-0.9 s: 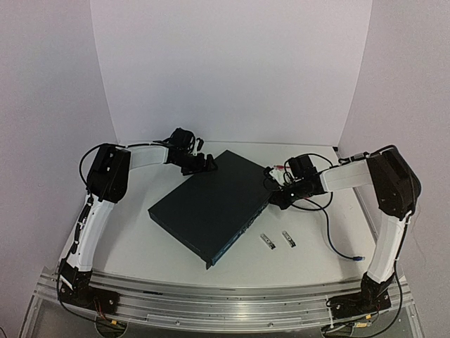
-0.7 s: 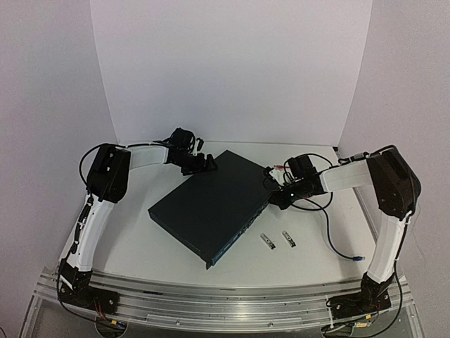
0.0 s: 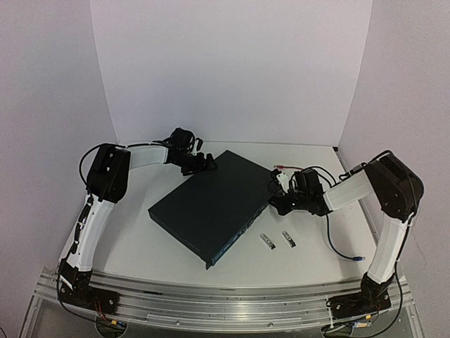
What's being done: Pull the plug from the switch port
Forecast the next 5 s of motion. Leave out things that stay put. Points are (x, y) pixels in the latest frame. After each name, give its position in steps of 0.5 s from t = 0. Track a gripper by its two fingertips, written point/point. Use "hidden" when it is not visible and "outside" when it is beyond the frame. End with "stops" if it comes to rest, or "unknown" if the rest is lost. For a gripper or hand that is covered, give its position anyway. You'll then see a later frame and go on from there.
red network cable: (299, 182) (304, 187) (307, 189) stops
blue network cable: (327, 227) (329, 234) (330, 237) stops
black network cable: (311, 194) (315, 200) stops
robot's right gripper: (270, 201)/(271, 200) (272, 205)/(273, 204) (274, 214)/(278, 212) (277, 215)/(283, 211) (272, 207)/(278, 203) (272, 205)/(275, 203) (274, 205)/(274, 205) (277, 214)/(279, 214) (277, 216)/(288, 212) (276, 198)/(293, 199) (274, 207)/(284, 206)

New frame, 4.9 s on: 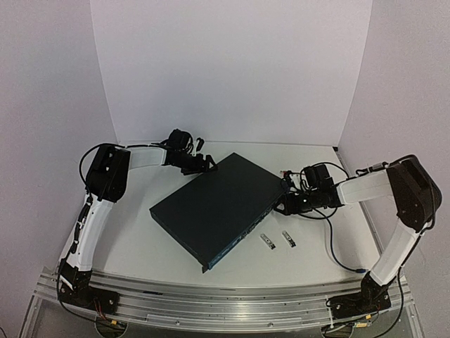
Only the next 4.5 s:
silver transceiver plug: (274, 206) hidden hidden hidden hidden (286, 223) (276, 234) stops
robot's left gripper: (200, 170)/(216, 168) (200, 170)/(216, 168) (200, 170)/(216, 168) (200, 170)/(216, 168) (199, 170)/(215, 167) (198, 170)/(214, 167) (198, 170)/(214, 167) (198, 171)/(213, 167) (188, 172)/(206, 169) (111, 164)/(133, 154)
robot's right gripper: (274, 208)/(284, 206) (273, 207)/(279, 205) (271, 209)/(276, 206) (272, 208)/(273, 207) (276, 212)/(278, 211) (291, 227)/(293, 227) (281, 240)/(283, 240) (274, 235)/(291, 225) (320, 187)/(343, 193) (348, 190)/(371, 198)

